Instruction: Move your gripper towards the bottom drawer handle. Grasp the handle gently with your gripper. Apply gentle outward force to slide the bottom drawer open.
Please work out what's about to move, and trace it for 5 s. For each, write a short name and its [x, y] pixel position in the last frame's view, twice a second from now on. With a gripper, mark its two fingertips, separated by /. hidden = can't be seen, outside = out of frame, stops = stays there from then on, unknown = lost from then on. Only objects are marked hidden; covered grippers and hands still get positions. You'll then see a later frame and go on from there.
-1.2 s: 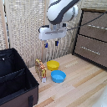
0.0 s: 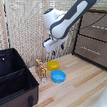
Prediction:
brown fabric drawer: [94, 51] [94, 51] [94, 51] [94, 51] [94, 51] [94, 51] [94, 51] [94, 51] [93, 52] [93, 52] [91, 54]
gripper: [62, 48]/[55, 53] [65, 48]/[59, 55] [67, 48]/[63, 56] [71, 48]/[67, 56] [76, 50]/[73, 59] [80, 50]/[78, 58] [88, 48]/[86, 56] [93, 47]/[90, 54] [91, 49]/[90, 54] [89, 50]/[89, 51] [83, 52]/[82, 53]

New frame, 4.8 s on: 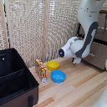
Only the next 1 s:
brown fabric drawer: [92, 53] [90, 55] [87, 56]
gripper: [86, 51]/[85, 52] [78, 54]/[78, 55] [72, 57]/[71, 60]

